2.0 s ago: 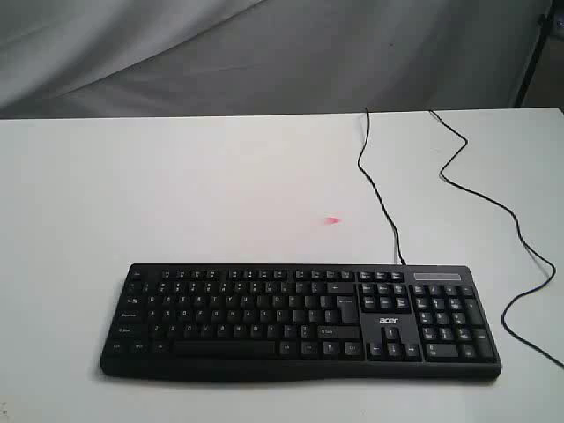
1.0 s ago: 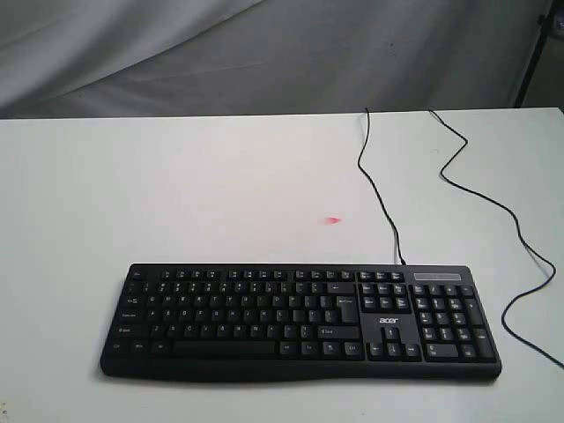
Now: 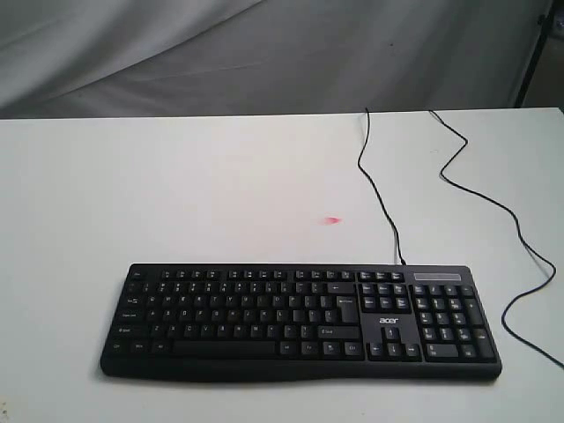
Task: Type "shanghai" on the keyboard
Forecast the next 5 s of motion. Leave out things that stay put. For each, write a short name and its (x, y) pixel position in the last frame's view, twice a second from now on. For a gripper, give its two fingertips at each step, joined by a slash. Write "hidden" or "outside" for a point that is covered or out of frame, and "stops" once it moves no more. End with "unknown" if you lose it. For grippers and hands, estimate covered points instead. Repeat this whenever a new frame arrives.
robot's right gripper: outside outside outside outside outside (425, 33)/(425, 33) (276, 127)/(276, 127) (196, 226)/(196, 226) (147, 279)/(147, 279) (155, 282)/(155, 282) (153, 298)/(153, 298)

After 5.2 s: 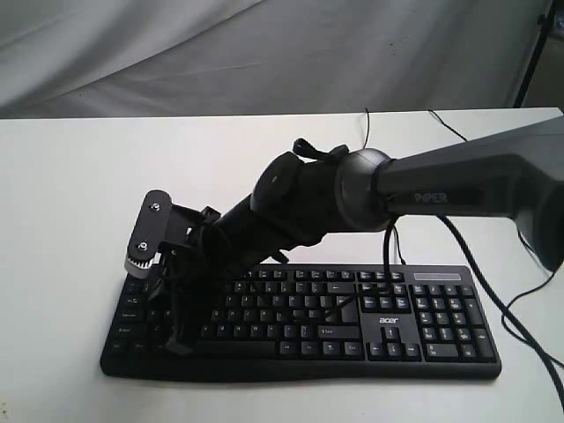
robot's right gripper: (156, 302)/(156, 302) (152, 310)/(152, 310) (158, 314)/(158, 314) (161, 318)/(161, 318) (157, 307)/(157, 307) (145, 288)/(145, 288) (150, 290)/(150, 290) (171, 290)/(171, 290) (198, 291)/(198, 291) (220, 291)/(220, 291) (225, 298)/(225, 298)

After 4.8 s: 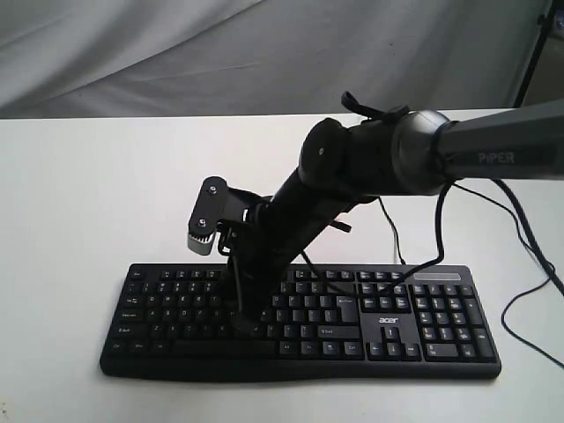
robot's right gripper: (225, 294)/(225, 294) (222, 302)/(222, 302) (220, 310)/(220, 310) (224, 314)/(224, 314) (224, 312)/(224, 312) (226, 315)/(226, 315) (222, 304)/(222, 304) (202, 302)/(202, 302) (181, 291)/(181, 291) (150, 290)/(150, 290) (137, 292)/(137, 292)

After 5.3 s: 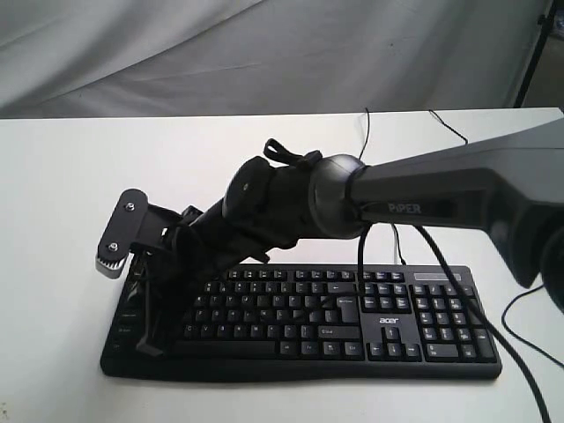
robot's right gripper: (136, 300)/(136, 300) (141, 307)/(141, 307) (143, 311)/(143, 311) (145, 314)/(145, 314) (145, 312)/(145, 312) (137, 295)/(137, 295) (152, 283)/(152, 283) (199, 293)/(199, 293) (224, 309)/(224, 309) (224, 311)/(224, 311) (226, 316)/(226, 316)

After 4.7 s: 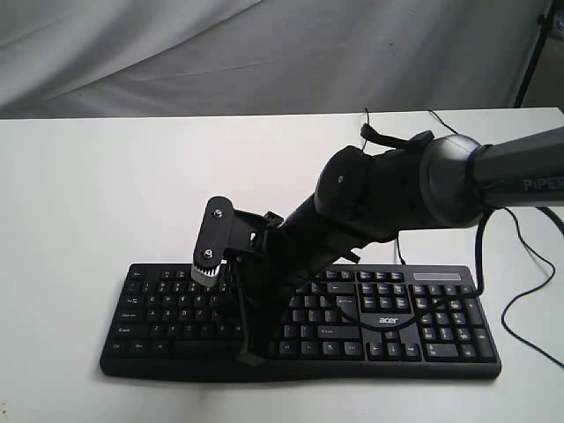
robot's right gripper: (224, 312)/(224, 312) (226, 319)/(226, 319) (230, 330)/(230, 330) (232, 335)/(232, 335) (226, 318)/(226, 318) (219, 315)/(219, 315) (208, 300)/(208, 300) (210, 294)/(210, 294) (207, 293)/(207, 293) (210, 304)/(210, 304) (210, 306)/(210, 306)

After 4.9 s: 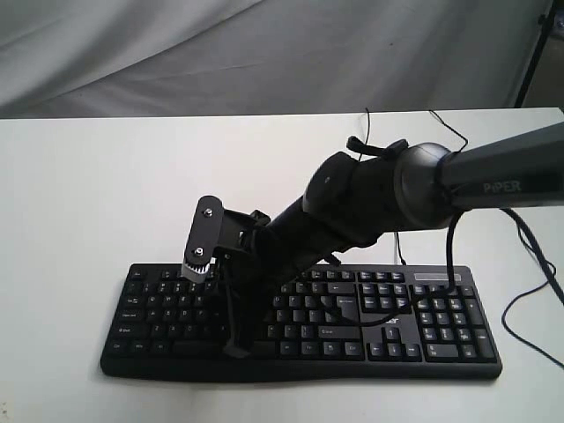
robot's right gripper: (210, 306)/(210, 306) (210, 308)/(210, 308) (209, 314)/(209, 314) (205, 306)/(205, 306) (208, 300)/(208, 300) (219, 303)/(219, 303) (219, 301)/(219, 301) (220, 302)/(220, 302) (223, 309)/(223, 309) (224, 310)/(224, 310) (225, 315)/(225, 315)

